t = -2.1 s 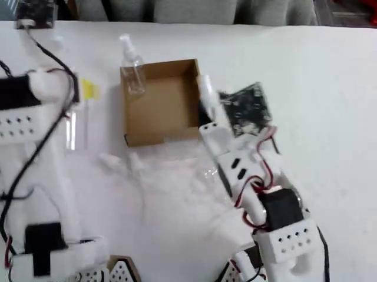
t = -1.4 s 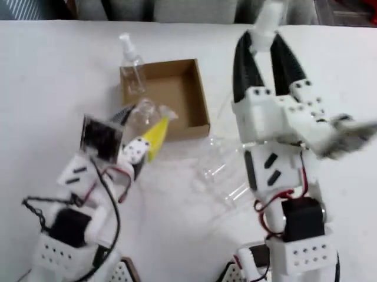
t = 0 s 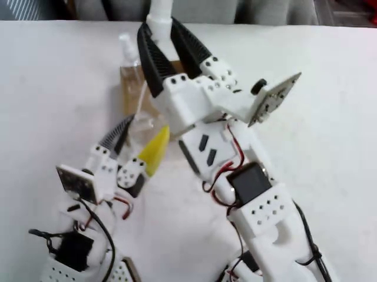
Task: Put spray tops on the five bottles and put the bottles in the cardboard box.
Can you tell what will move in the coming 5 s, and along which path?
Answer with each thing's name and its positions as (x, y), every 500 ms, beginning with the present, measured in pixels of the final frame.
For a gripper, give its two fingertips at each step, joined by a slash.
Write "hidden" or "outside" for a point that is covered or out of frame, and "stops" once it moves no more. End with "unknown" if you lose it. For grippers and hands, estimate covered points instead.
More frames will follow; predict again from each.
clear plastic bottle: (141, 136) (141, 136) (141, 136) (141, 136) (141, 136) (138, 137) (125, 127) (128, 112) (137, 92) (140, 86) (138, 85)
white spray top: (158, 26) (159, 33) (163, 46) (149, 89) (143, 107) (141, 108) (128, 99) (131, 85) (142, 66) (146, 61) (143, 58)
left gripper: (134, 115)/(167, 126) (134, 114)/(167, 127) (135, 114)/(169, 124) (134, 115)/(168, 126) (133, 115)/(167, 127) (130, 114)/(165, 123) (116, 103)/(152, 110) (119, 88)/(152, 95) (129, 72)/(158, 79) (132, 68)/(161, 73) (130, 67)/(157, 70)
right gripper: (144, 23)/(172, 18) (145, 31)/(171, 27) (150, 45)/(175, 41) (135, 87)/(162, 80) (147, 83)/(174, 70) (192, 85)/(199, 80) (215, 126)/(221, 125) (214, 141)/(218, 139) stops

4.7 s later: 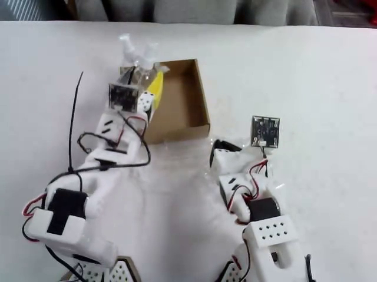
clear plastic bottle: (141, 84) (136, 85) (133, 85) (134, 85) (131, 85) (131, 88) (131, 92) (131, 94) (131, 94) (131, 95) (133, 99)
white spray top: (148, 58) (139, 58) (134, 57) (135, 58) (132, 59) (131, 62) (130, 65) (130, 66) (129, 66) (130, 67) (131, 73)
left gripper: (134, 66)/(161, 71) (127, 67)/(154, 70) (124, 68)/(150, 69) (125, 69)/(151, 70) (123, 69)/(148, 70) (121, 74)/(148, 74) (121, 79)/(150, 78) (121, 81)/(150, 80) (120, 81)/(149, 80) (120, 81)/(152, 82) (119, 83)/(160, 88)

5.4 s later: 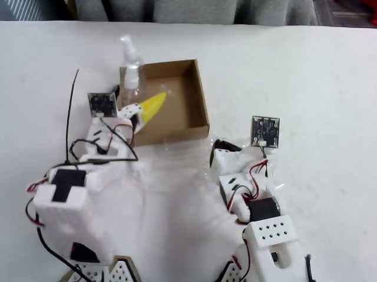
clear plastic bottle: (224, 164) (224, 164) (224, 164) (224, 164) (224, 164) (224, 164) (224, 164) (224, 164) (224, 164) (229, 168) (239, 166)
clear plastic bottle: (247, 187) (247, 187) (247, 187) (247, 187) (247, 187) (247, 187) (247, 187) (247, 187) (247, 187) (250, 191) (254, 195)
white spray top: (270, 193) (270, 193) (270, 193) (270, 193) (270, 193) (270, 193) (270, 193) (270, 193) (270, 193) (272, 197) (278, 208)
left gripper: (118, 85)/(166, 93) (113, 100)/(162, 108) (100, 115)/(154, 120) (91, 123)/(154, 129) (157, 133)/(205, 156) (213, 143)/(246, 163) (227, 146)/(254, 159) (226, 146)/(251, 162) (225, 147)/(248, 165) (230, 151)/(250, 170) (247, 145)/(266, 162)
right gripper: (214, 142)/(218, 140) (214, 142)/(218, 140) (214, 143)/(218, 140) (233, 143)/(238, 140) (296, 170)/(302, 167) (318, 198)/(324, 195) (315, 206)/(321, 203) stops

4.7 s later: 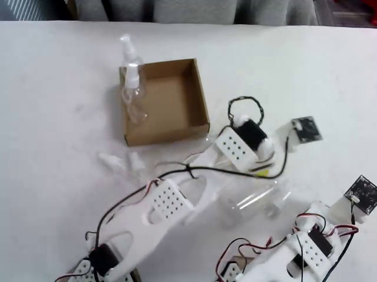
clear plastic bottle: (239, 176) (240, 160) hidden hidden hidden (44, 178) (37, 184) (45, 186) stops
clear plastic bottle: (255, 199) (253, 192) (249, 184) stops
left gripper: (243, 160)/(261, 175) (250, 135)/(270, 153) (209, 88)/(234, 102) (149, 117)/(175, 126) (89, 145)/(116, 149) (38, 168)/(67, 168) (21, 172)/(56, 169) (21, 175)/(58, 170) stops

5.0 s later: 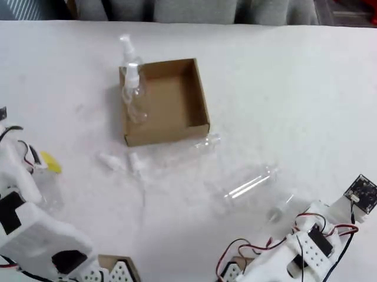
clear plastic bottle: (46, 186) (46, 183) (46, 181) (46, 179) (34, 168) (27, 161) hidden hidden hidden hidden hidden
left gripper: (22, 177)/(60, 172) (26, 173)/(60, 167) (29, 168)/(60, 163) (31, 165)/(59, 160) (21, 150)/(49, 145) (15, 141)/(42, 137) outside outside outside outside outside
right gripper: (315, 204)/(320, 202) (315, 204)/(320, 202) (315, 204)/(320, 202) (315, 204)/(320, 202) (315, 204)/(320, 202) (287, 196)/(295, 192) (217, 175)/(230, 169) (156, 162)/(172, 152) (136, 174)/(152, 163) (132, 179)/(147, 167) (134, 174)/(147, 163)

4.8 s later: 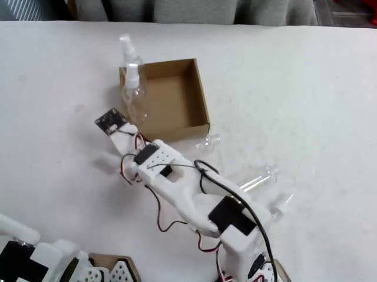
clear plastic bottle: hidden hidden hidden (137, 143) (166, 152) (179, 157) (175, 155) (171, 153) (141, 140) (116, 139) (109, 141)
white spray top: hidden hidden hidden hidden (222, 212) (188, 238) (183, 241) stops
left gripper: outside outside outside (131, 122)/(167, 137) (164, 131)/(195, 150) (177, 139)/(205, 157) (174, 136)/(201, 156) (170, 133)/(196, 153) (135, 124)/(166, 132) (107, 125)/(139, 129) (98, 129)/(130, 130)
right gripper: (132, 179)/(145, 168) (138, 166)/(150, 156) (180, 134)/(197, 124) (245, 89)/(271, 78) (298, 50)/(334, 35) (242, 46)/(270, 32) (182, 50)/(199, 39) (160, 42)/(174, 33) (192, 112)/(207, 104) (211, 192)/(224, 183) (187, 234)/(198, 222)

